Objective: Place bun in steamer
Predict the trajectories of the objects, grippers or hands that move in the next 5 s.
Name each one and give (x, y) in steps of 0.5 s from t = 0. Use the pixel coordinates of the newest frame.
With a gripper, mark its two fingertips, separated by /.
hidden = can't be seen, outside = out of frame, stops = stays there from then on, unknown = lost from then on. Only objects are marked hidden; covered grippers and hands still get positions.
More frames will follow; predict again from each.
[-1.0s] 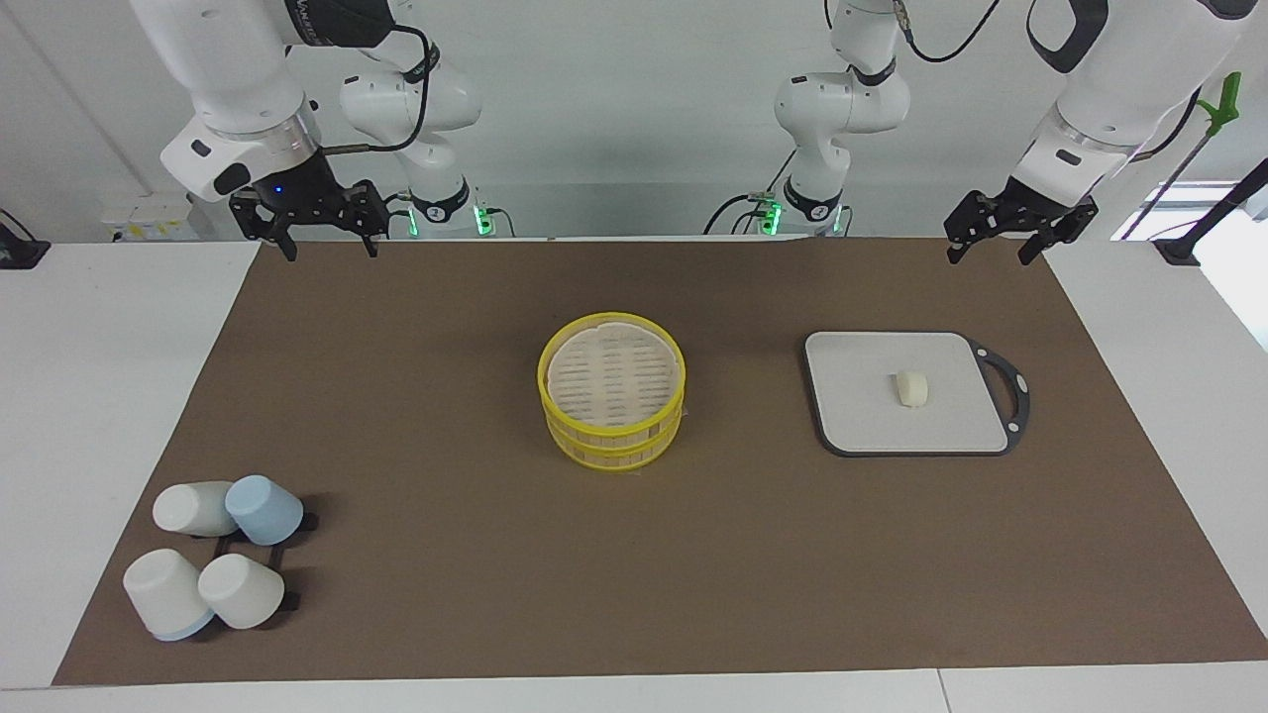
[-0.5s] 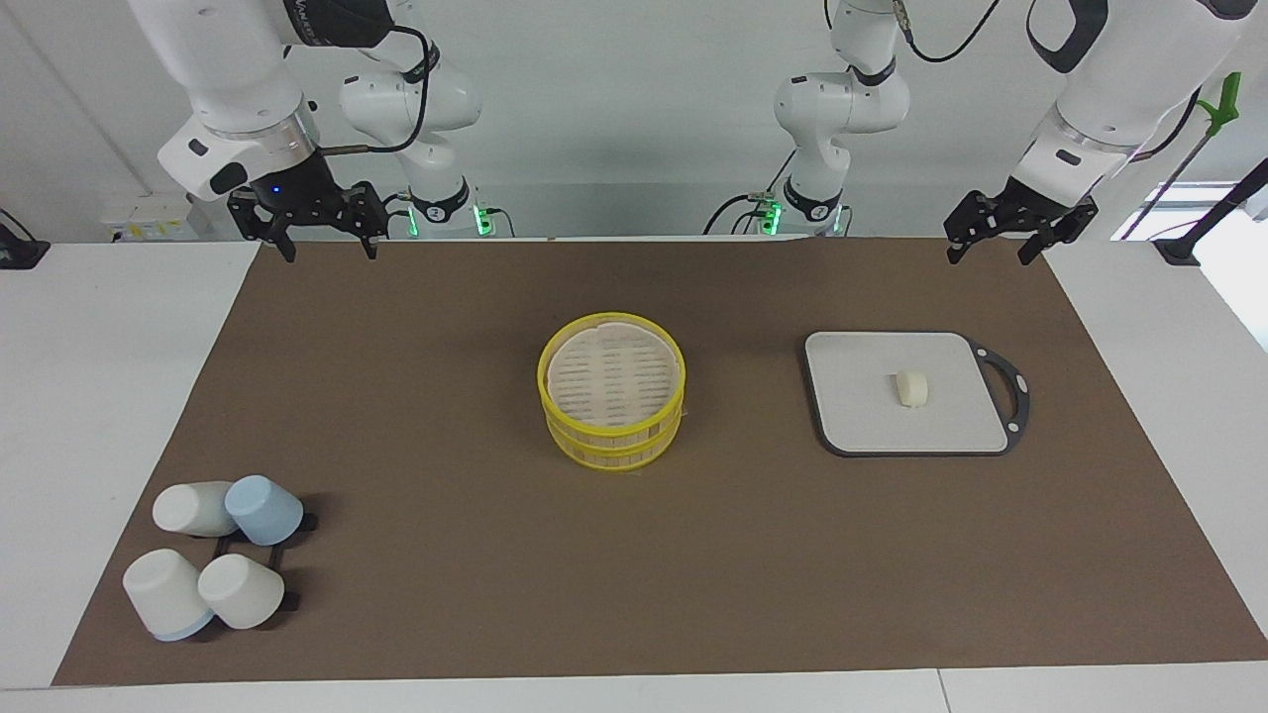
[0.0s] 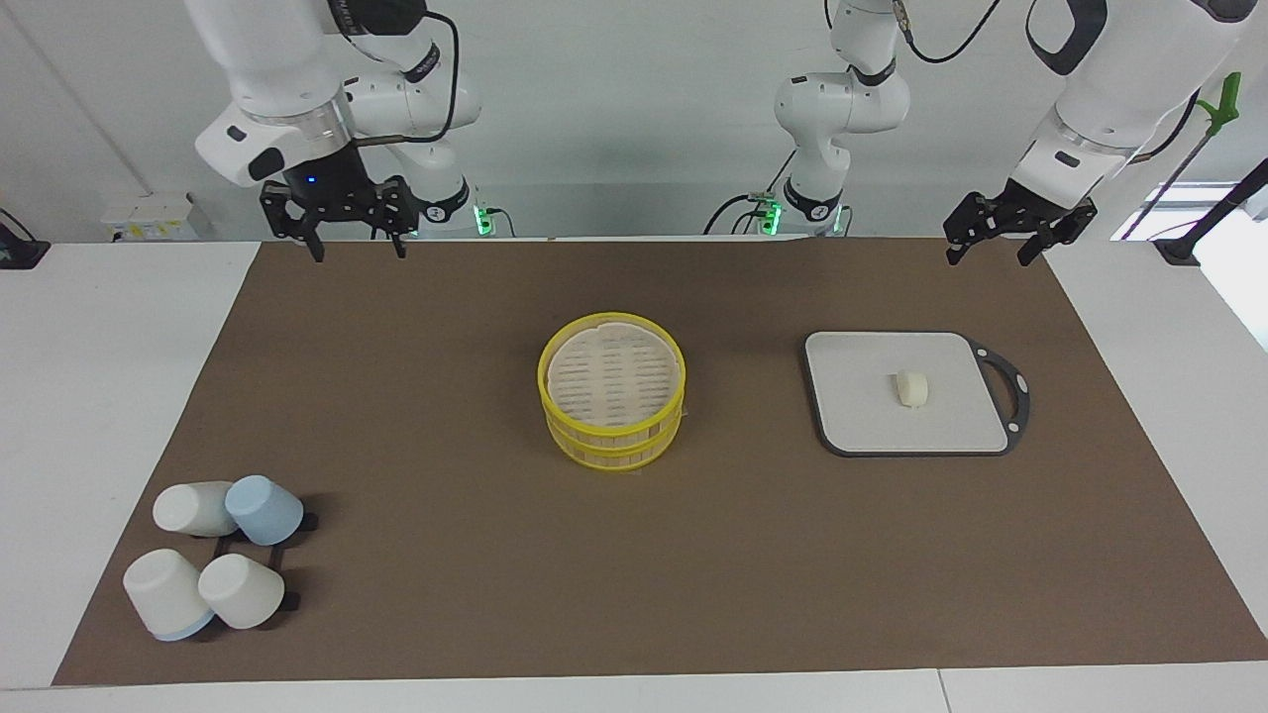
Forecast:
yellow-rimmed steamer lid: (612, 378) (612, 378) (612, 378) (612, 378) (612, 378) (571, 372) (445, 344) (298, 305) (317, 305) (318, 311) (331, 319)
small white bun: (911, 388) (911, 388) (911, 388) (911, 388) (913, 388) (911, 378) (824, 361) (632, 363) (618, 391) stops
robot's left gripper: (956, 259)/(1023, 259) (940, 291)/(1003, 291) (898, 362)/(952, 365) (889, 385)/(941, 390) (904, 391)/(922, 392) (919, 377)/(929, 378) (785, 356)/(797, 353) (615, 364)/(627, 363) (605, 395)/(620, 393) (616, 385)/(668, 373) (778, 334)/(833, 318)
robot's right gripper: (338, 258)/(413, 255) (588, 316)/(654, 315) (668, 352)/(726, 350) (665, 368)/(714, 365) (664, 376)/(688, 375) (651, 369)/(657, 369) (499, 309)/(506, 308) (382, 271)/(389, 270) (399, 277)/(406, 275) (400, 285)/(406, 283) (510, 298)/(517, 297)

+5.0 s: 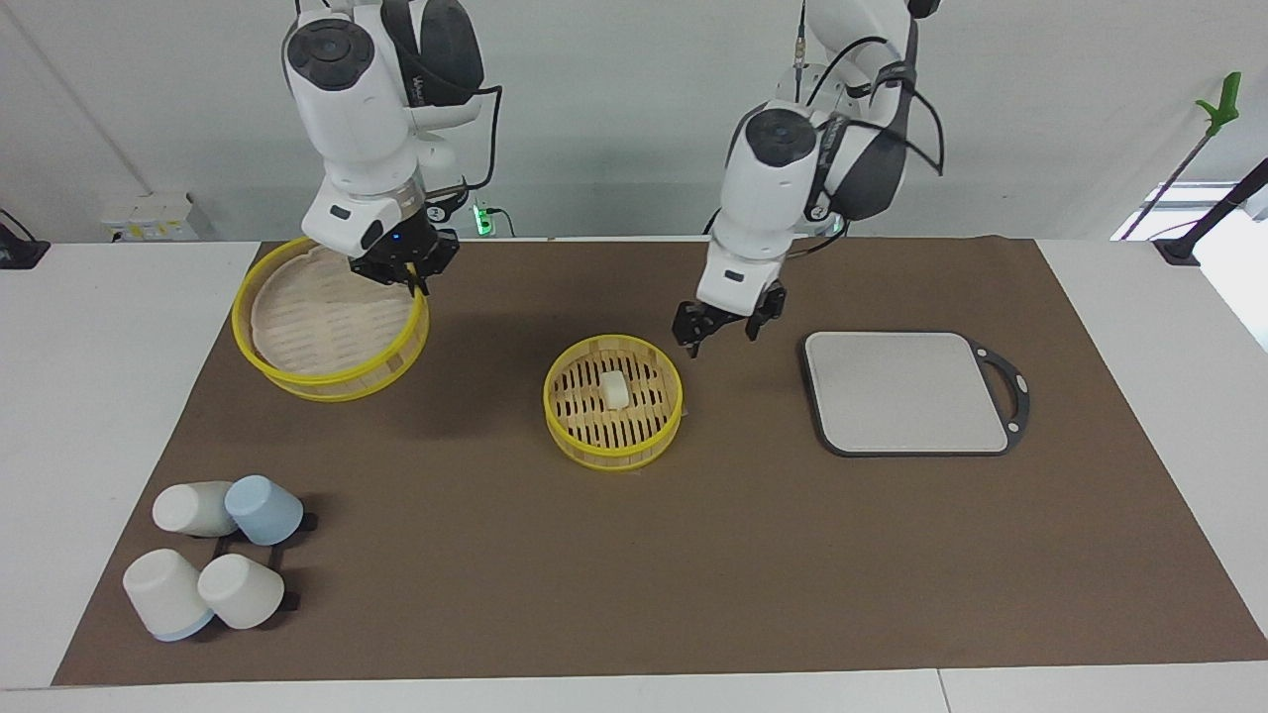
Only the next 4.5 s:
yellow-rimmed steamer lid: (331, 319) (562, 359) (596, 371) (621, 374) stops
robot's left gripper: (778, 334)/(833, 318) (917, 298)/(977, 292) (937, 279)/(999, 279) (931, 267)/(994, 268) stops
robot's right gripper: (510, 298)/(517, 297) (637, 355)/(643, 355) (670, 367)/(676, 366) (693, 370)/(698, 370) (683, 376)/(688, 376) (680, 376)/(687, 376) (653, 369)/(703, 366) (494, 341)/(561, 349) (345, 242)/(418, 247) (326, 244)/(399, 245)

